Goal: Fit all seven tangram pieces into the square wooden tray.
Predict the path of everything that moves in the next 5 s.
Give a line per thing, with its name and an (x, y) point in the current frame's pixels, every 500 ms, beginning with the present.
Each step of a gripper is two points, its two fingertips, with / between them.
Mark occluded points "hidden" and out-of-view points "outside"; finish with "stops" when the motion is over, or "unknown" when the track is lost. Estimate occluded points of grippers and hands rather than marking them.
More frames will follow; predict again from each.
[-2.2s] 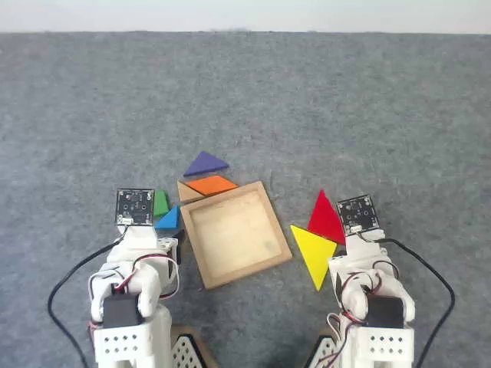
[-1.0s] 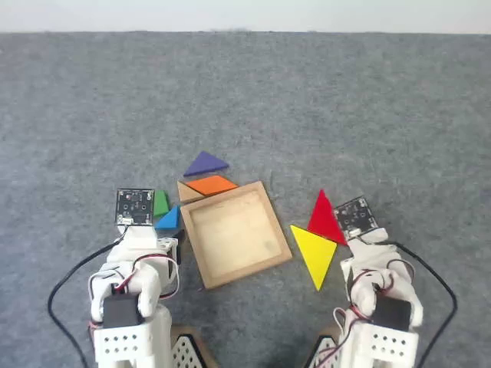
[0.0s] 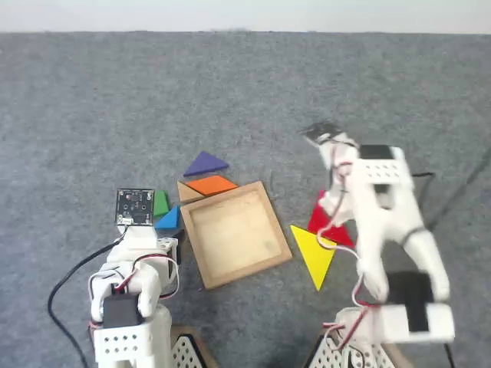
red triangle piece: (328, 222) (326, 221) (327, 221) (327, 226) (321, 230) (311, 225) hidden hidden hidden hidden (314, 225)
yellow triangle piece: (315, 253) (315, 254) (316, 258) (316, 262) (316, 271) stops
right gripper: (337, 209)/(353, 199) (307, 222)/(337, 207) (309, 226)/(341, 212) (310, 229)/(342, 215) (305, 227)/(336, 213) (300, 227)/(331, 212) (304, 240)/(334, 225) (297, 239)/(327, 224) (287, 234)/(319, 220) (290, 228)/(320, 216) (298, 224)/(326, 213)

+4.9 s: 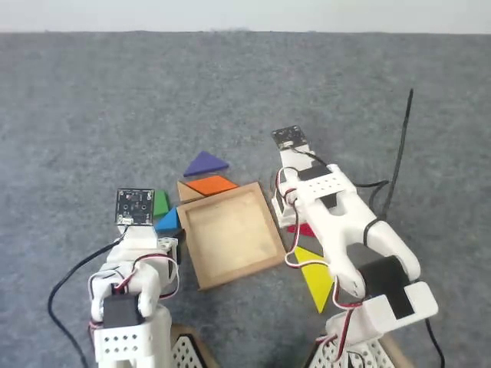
red triangle piece: (312, 223) (323, 233) (346, 235) (330, 216) (313, 197) (277, 201) (242, 206) (221, 211) (223, 216) (224, 215) (225, 212)
right gripper: (295, 224)/(324, 213) (310, 223)/(335, 215) (338, 222)/(360, 217) (324, 213)/(343, 202) (310, 205)/(325, 188) (277, 210)/(289, 192) (244, 215)/(253, 195) (228, 222)/(233, 201) (233, 227)/(238, 203) (240, 211)/(250, 186) (264, 208)/(280, 184)

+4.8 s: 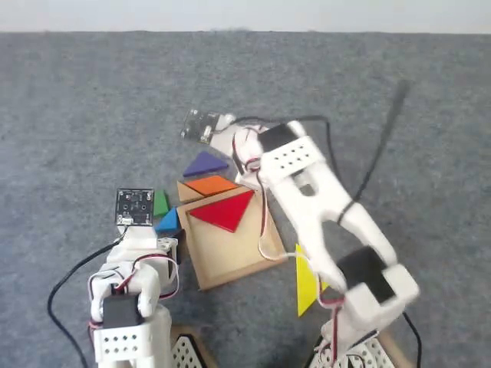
yellow triangle piece: (310, 280) (310, 280) (307, 282) (292, 290) (265, 302) (269, 305) (269, 305) (269, 305) hidden (265, 305) (263, 304)
right gripper: (250, 186)/(264, 162) (285, 241)/(304, 217) (302, 276)/(324, 252) (286, 282)/(314, 262) (261, 286)/(301, 278) (275, 278)/(313, 269) (259, 312)/(300, 287) (271, 319)/(296, 268) (282, 325)/(282, 266) (286, 319)/(286, 259) (282, 324)/(271, 269)

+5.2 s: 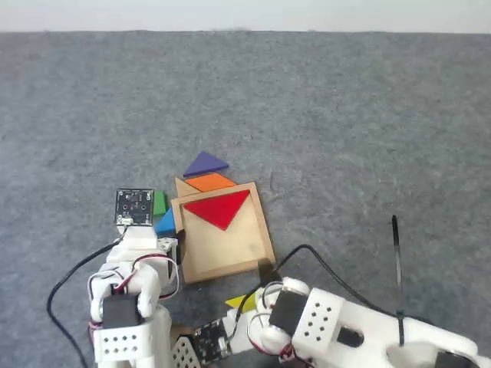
right gripper: (280, 326)/(265, 274) (280, 325)/(266, 283) (279, 325)/(267, 290) (273, 323)/(260, 291) (270, 319)/(260, 289) (272, 321)/(263, 290) (275, 324)/(265, 293) (274, 318)/(266, 287) (273, 299)/(271, 269) (274, 275)/(278, 245) (264, 250)/(277, 224)

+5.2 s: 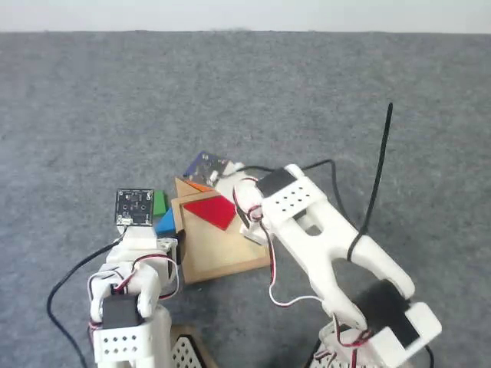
right gripper: (259, 240)/(275, 215) (242, 243)/(261, 220) (228, 234)/(251, 214) (223, 236)/(249, 219) (222, 237)/(251, 223) (228, 227)/(255, 215) (232, 220)/(256, 210) (239, 231)/(259, 222) (249, 215)/(267, 207) (253, 229)/(269, 221) (253, 252)/(268, 243)

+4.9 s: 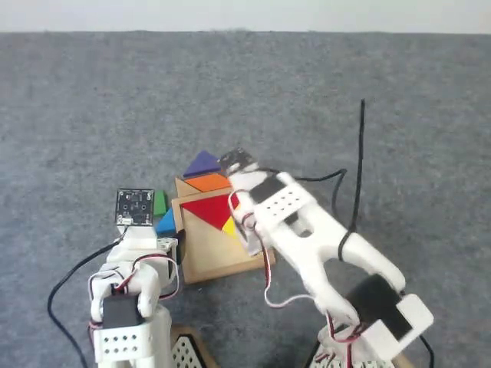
red triangle piece: (217, 209) (217, 209) (221, 211) (242, 221) (275, 224) (280, 224) (282, 223) (287, 217) (299, 198) stops
yellow triangle piece: (245, 226) hidden (250, 224) (272, 215) (299, 203) (302, 202) (302, 200) (303, 192) (306, 169) stops
square wooden tray: (222, 232) (223, 232) (230, 234) (263, 236) (298, 228) (303, 227) (305, 224) (309, 215) (318, 191) stops
right gripper: (255, 250)/(269, 241) (250, 262)/(264, 253) (266, 251)/(279, 243) (308, 229)/(320, 224) (336, 188)/(349, 185) (339, 180)/(351, 178) (336, 186)/(347, 184) (333, 183)/(343, 181) (331, 154)/(341, 152) (330, 153)/(339, 152) (328, 166)/(338, 164)

